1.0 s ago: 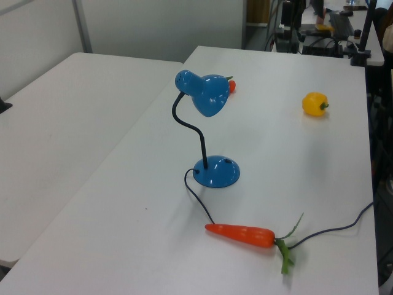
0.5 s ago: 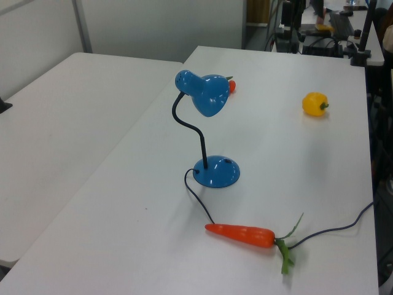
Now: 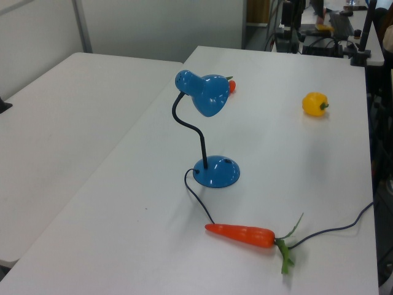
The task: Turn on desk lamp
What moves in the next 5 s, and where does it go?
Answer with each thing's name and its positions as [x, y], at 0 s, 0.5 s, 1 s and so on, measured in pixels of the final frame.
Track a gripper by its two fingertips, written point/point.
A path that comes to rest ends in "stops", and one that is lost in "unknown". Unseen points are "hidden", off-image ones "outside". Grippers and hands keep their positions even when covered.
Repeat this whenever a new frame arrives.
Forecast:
gripper: [299, 28]/[290, 38] [297, 32]/[291, 40] [294, 38]/[294, 38] [293, 40]/[293, 40] [278, 62]/[278, 62] [265, 96]/[265, 96] [256, 127]/[256, 127] [240, 147]/[240, 147] [231, 153]/[232, 154] [227, 158]/[227, 158] [226, 160]/[226, 160]

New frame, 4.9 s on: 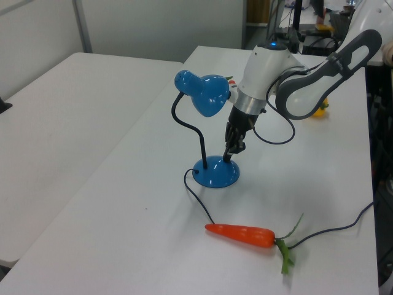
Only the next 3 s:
gripper: [226, 159]/[226, 160] [225, 160]/[225, 160] [223, 158]/[223, 158] [236, 148]/[236, 148] [259, 106]/[259, 106] [281, 55]/[281, 55] [290, 37]/[286, 45]

